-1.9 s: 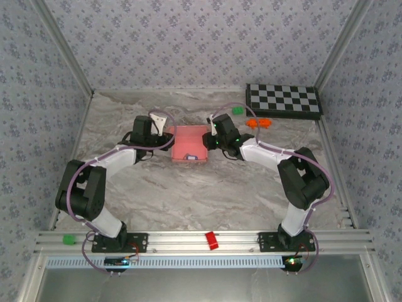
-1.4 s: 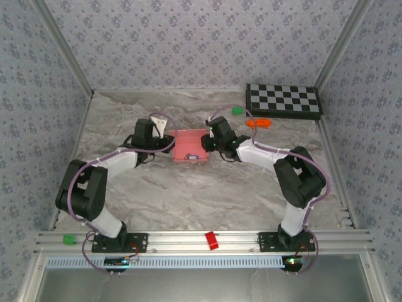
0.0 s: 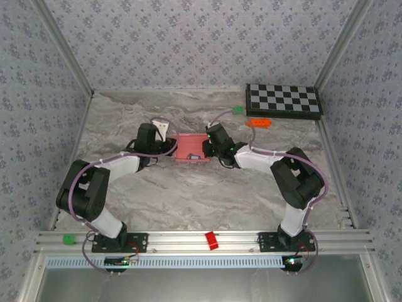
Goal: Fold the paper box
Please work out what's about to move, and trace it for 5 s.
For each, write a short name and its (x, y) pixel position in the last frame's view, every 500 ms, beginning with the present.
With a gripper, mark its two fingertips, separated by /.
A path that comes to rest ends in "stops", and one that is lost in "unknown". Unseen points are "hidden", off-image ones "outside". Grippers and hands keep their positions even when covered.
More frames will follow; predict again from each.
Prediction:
robot's left gripper: (175, 142)/(177, 142) (176, 142)/(176, 142) (176, 142)/(178, 142) (177, 143)/(177, 143) (177, 144)/(177, 144) (177, 145)/(178, 145) (175, 151)/(178, 151) (174, 152)/(177, 152) (170, 153)/(177, 154) (153, 152)/(163, 153) (158, 124)/(170, 124)
robot's right gripper: (206, 145)/(209, 145) (208, 145)/(210, 145) (209, 145)/(210, 145) (209, 146)/(210, 146) (210, 149)/(211, 149) (209, 151)/(212, 151) (208, 152)/(215, 152) (209, 154)/(217, 153) (211, 158)/(221, 156) (224, 161)/(234, 160) (224, 129)/(234, 129)

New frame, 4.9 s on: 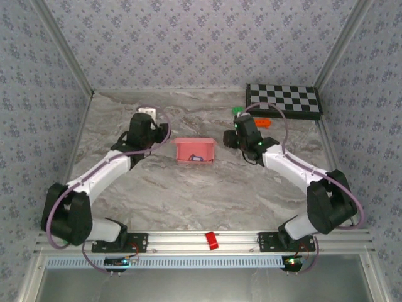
robot's left gripper: (154, 127)/(166, 126) (169, 132)/(180, 132) (170, 150)/(180, 149) (175, 153)/(182, 152) (179, 165)/(187, 163) (165, 142)/(182, 143) (176, 145)/(189, 147) (181, 152)/(190, 152) (185, 153)/(192, 152) (187, 153)/(194, 151) (188, 150)/(195, 148)
robot's right gripper: (228, 136)/(239, 136) (212, 132)/(222, 132) (211, 151)/(220, 150) (209, 149)/(216, 149) (203, 142)/(212, 139) (215, 138)/(226, 138) (204, 157)/(214, 160) (200, 157)/(208, 160) (203, 157)/(210, 159) (202, 154)/(210, 155) (199, 144)/(207, 146)

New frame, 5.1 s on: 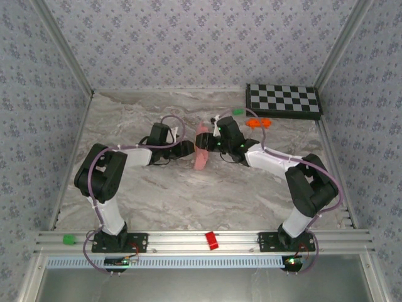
robot's left gripper: (188, 152)/(195, 149) (183, 153)/(190, 150) (183, 146)/(190, 143) (189, 139)/(196, 137) (188, 136)/(196, 134) (178, 121)/(195, 122) (191, 130)/(207, 137) (194, 138)/(205, 144) (195, 138)/(203, 145) (194, 138)/(200, 146) (196, 138)/(198, 146)
robot's right gripper: (197, 140)/(205, 141) (191, 139)/(199, 139) (206, 127)/(215, 127) (216, 153)/(223, 153) (205, 157)/(212, 157) (224, 148)/(233, 149) (239, 153)/(249, 154) stops

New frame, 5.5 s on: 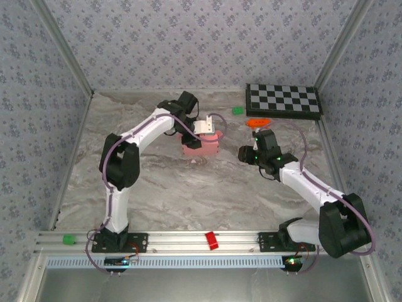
robot's left gripper: (199, 137)/(200, 146) (200, 133)/(201, 145) (195, 124)/(199, 139) (166, 112)/(181, 118) (162, 131)/(174, 129) (173, 132)/(182, 130) (177, 131)/(183, 130) (176, 136)/(182, 135) (177, 137)/(182, 137) stops
robot's right gripper: (242, 152)/(252, 154) (243, 153)/(253, 155) (241, 148)/(252, 149) (235, 137)/(246, 137) (226, 135)/(235, 136) (221, 132)/(229, 133) (220, 134)/(227, 135) (220, 135)/(226, 136) (219, 137)/(224, 137) stops

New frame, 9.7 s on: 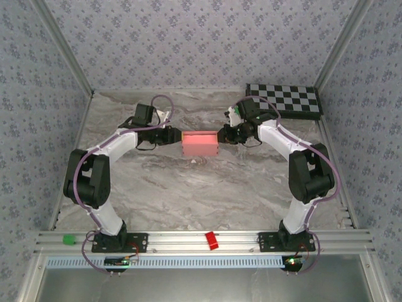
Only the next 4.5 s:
robot's left gripper: (180, 139)/(183, 138) (180, 138)/(183, 137) (181, 138)/(183, 137) (180, 141)/(182, 141) (180, 144)/(182, 144) (179, 144)/(181, 143) (178, 141)/(181, 140) (179, 124)/(183, 123) (184, 131)/(189, 130) (182, 135)/(188, 134)

